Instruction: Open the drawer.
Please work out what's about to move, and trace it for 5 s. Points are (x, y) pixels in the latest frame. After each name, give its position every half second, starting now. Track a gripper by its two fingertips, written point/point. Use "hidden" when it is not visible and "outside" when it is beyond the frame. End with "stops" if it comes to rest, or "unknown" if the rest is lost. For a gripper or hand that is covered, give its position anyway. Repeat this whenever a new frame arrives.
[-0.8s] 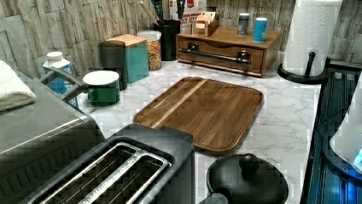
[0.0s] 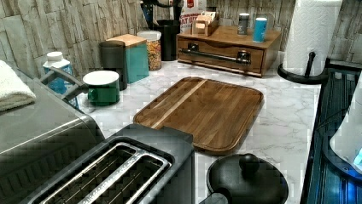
wooden drawer with black handle: (226, 51) (226, 51) (226, 51) (226, 51) (226, 51) (226, 51) (226, 51) (226, 51) (224, 52) (220, 55) (215, 58)
black robot gripper: (151, 29)/(176, 25) (168, 29)/(190, 24) (186, 29)/(203, 23) (203, 28)/(217, 22) (201, 34)/(213, 25) (199, 45)/(210, 36) (199, 60)/(209, 49) (203, 69)/(212, 57) (203, 76)/(212, 63) (196, 78)/(206, 65) (189, 81)/(200, 68)

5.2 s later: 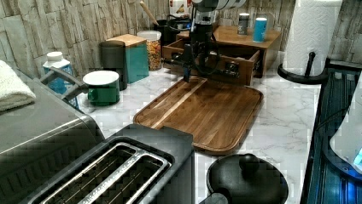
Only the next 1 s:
wooden drawer with black handle: (214, 59) (210, 62) (207, 64)
black robot gripper: (186, 82)/(197, 69) (182, 85)/(194, 72) (178, 88)/(190, 74)

